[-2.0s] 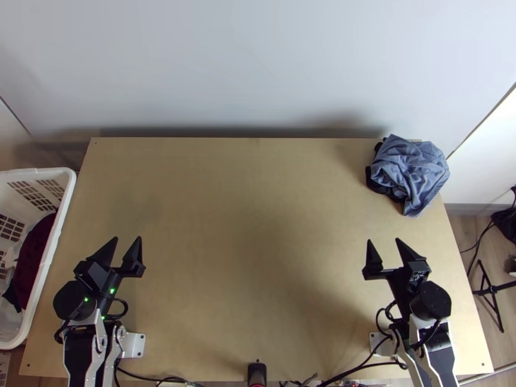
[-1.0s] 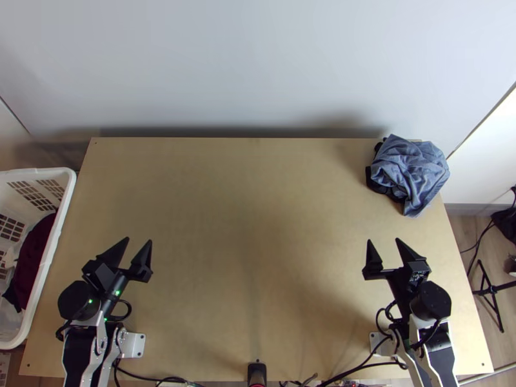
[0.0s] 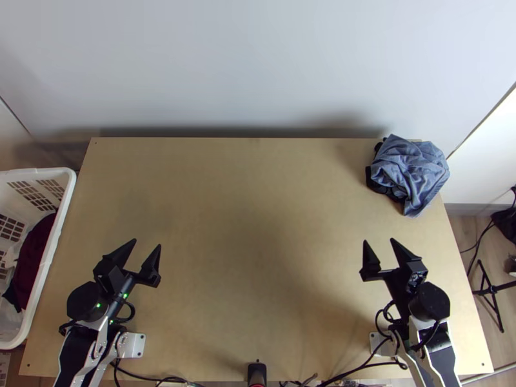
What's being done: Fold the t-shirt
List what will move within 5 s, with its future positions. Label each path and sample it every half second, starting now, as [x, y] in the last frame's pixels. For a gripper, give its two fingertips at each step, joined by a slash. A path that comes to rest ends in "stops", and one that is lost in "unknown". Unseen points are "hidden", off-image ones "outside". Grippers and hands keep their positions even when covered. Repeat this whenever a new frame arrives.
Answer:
robot's left gripper: [140, 242]/[165, 249] [133, 241]/[160, 246] [107, 227]/[137, 228] [71, 201]/[107, 199] [64, 139]/[101, 131] [58, 123]/[93, 112] outside/[24, 165] outside/[2, 218] [1, 276]/[23, 256] [18, 278]/[37, 259] [30, 270]/[48, 252]
robot's right gripper: [362, 241]/[391, 238] [359, 242]/[387, 239] [376, 218]/[408, 215] [397, 167]/[435, 168] [388, 109]/[429, 112] [368, 97]/[406, 99] [355, 108]/[392, 109] [345, 121]/[381, 119] [346, 126]/[383, 123] [348, 129]/[385, 126] [348, 132]/[385, 129]

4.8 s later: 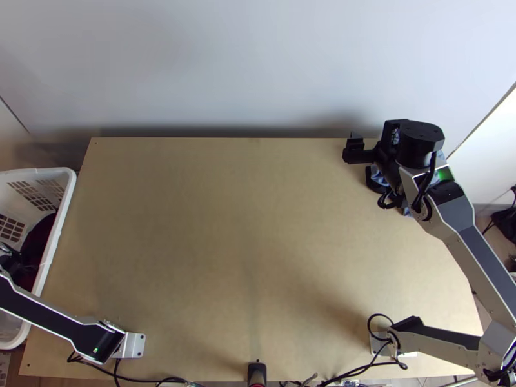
maroon t-shirt: [34, 256] [38, 253] [36, 254] [32, 249] [28, 242] [25, 235] [23, 230] [29, 214] [49, 211] [73, 221] [94, 231]
robot's left gripper: [24, 272]/[42, 253] [42, 263]/[51, 253] [51, 255]/[51, 255] [28, 242]/[28, 242] outside outside outside outside [50, 142]/[50, 142] [138, 189]/[138, 189] [212, 217]/[212, 217]
robot's right gripper: [348, 131]/[385, 128] [350, 132]/[388, 129] [354, 130]/[392, 127] [354, 132]/[392, 129] [354, 134]/[392, 131] [362, 139]/[399, 137] [366, 143]/[404, 141] [367, 151]/[405, 150] [368, 170]/[404, 170] [370, 181]/[405, 182] [369, 194]/[403, 196]

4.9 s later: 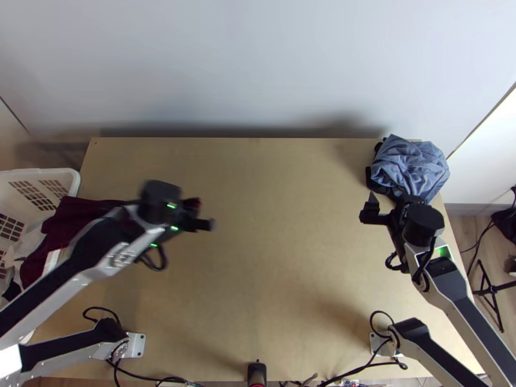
maroon t-shirt: [90, 231] [109, 234] [128, 236] [169, 238] [194, 238] stops
robot's left gripper: [198, 210]/[198, 210] [256, 245]/[256, 245] [300, 242]/[300, 242] [355, 219]/[355, 219] [386, 212]/[386, 212] [368, 222]/[397, 236] [313, 204]/[341, 217] [244, 192]/[272, 201] [205, 188]/[234, 194] [187, 205]/[217, 210] [156, 221]/[186, 225]
robot's right gripper: [369, 191]/[403, 192] [372, 208]/[405, 211] [376, 222]/[408, 226] [384, 228]/[416, 233] [388, 235]/[420, 241] [385, 236]/[417, 241] [371, 230]/[403, 231] [357, 217]/[385, 217] [350, 229]/[377, 229] [342, 238]/[364, 237] [352, 219]/[356, 219]

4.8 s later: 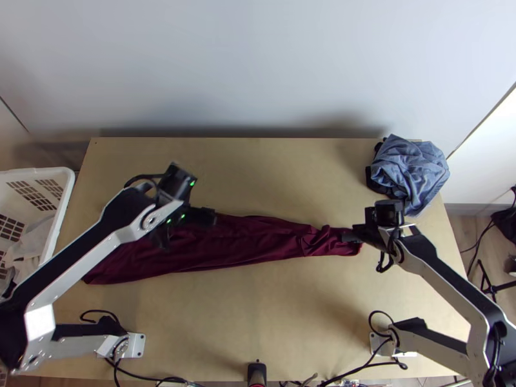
robot's left gripper: [177, 214]/[207, 219] [121, 231]/[151, 234] [118, 239]/[147, 240] [119, 245]/[147, 245] [120, 250]/[148, 252] [122, 250]/[149, 252] [121, 251]/[148, 253] [128, 249]/[155, 249] [151, 238]/[176, 235] [152, 239]/[176, 235] [161, 235]/[183, 231]
robot's right gripper: [352, 226]/[357, 226] [345, 215]/[348, 215] [341, 214]/[346, 214] [338, 235]/[362, 232] [353, 239]/[379, 237] [353, 242]/[371, 239] [358, 231]/[358, 231] [355, 228]/[355, 228] stops

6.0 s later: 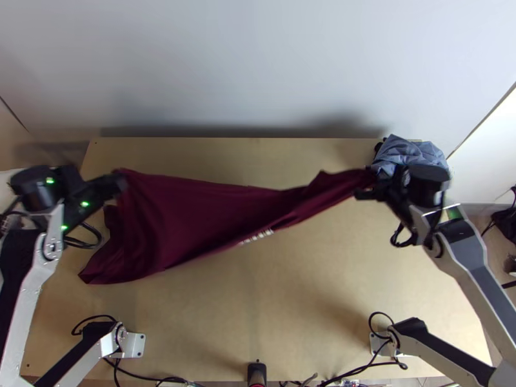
maroon t-shirt: [202, 218] [212, 179] [224, 143] [258, 174] [256, 273] [246, 263] [235, 250] [224, 238] [219, 226] [225, 219] [223, 227]
robot's left gripper: [125, 175]/[125, 175] [71, 127]/[71, 127] outside outside outside outside [17, 162]/[17, 162] [85, 152]/[85, 152] [110, 133]/[110, 133] [128, 127]/[128, 127] [136, 145]/[136, 145]
robot's right gripper: [375, 173]/[375, 173] [408, 101]/[408, 101] outside outside outside outside [436, 92]/[436, 92] [369, 118]/[369, 118] [355, 114]/[355, 114] [348, 105]/[349, 105] [332, 136]/[332, 136]

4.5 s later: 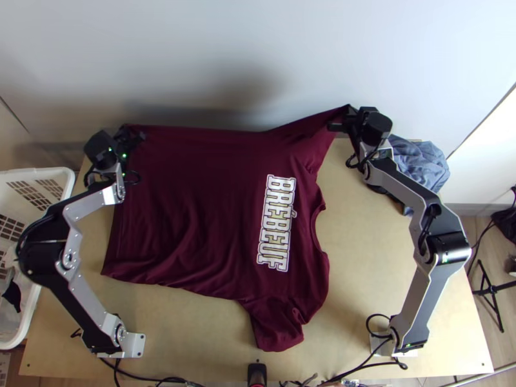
maroon t-shirt: [225, 219] [223, 227] [223, 237] [223, 244] [223, 247] stops
robot's left gripper: [128, 127]/[128, 127] [136, 145]/[136, 145] [127, 164]/[127, 164] [121, 182]/[121, 182] [117, 195]/[117, 195] [116, 202]/[116, 202] [119, 223]/[138, 216] [113, 241]/[135, 235] [106, 257]/[130, 259] [108, 263]/[131, 268] [103, 263]/[126, 266]
robot's right gripper: [348, 105]/[349, 105] [332, 136]/[332, 136] [327, 155]/[327, 155] [318, 188]/[318, 188] [312, 210]/[312, 210] [310, 226]/[310, 226] [303, 245]/[324, 231] [307, 252]/[331, 238] [307, 266]/[332, 256] [304, 295]/[329, 287] [305, 320]/[329, 308]

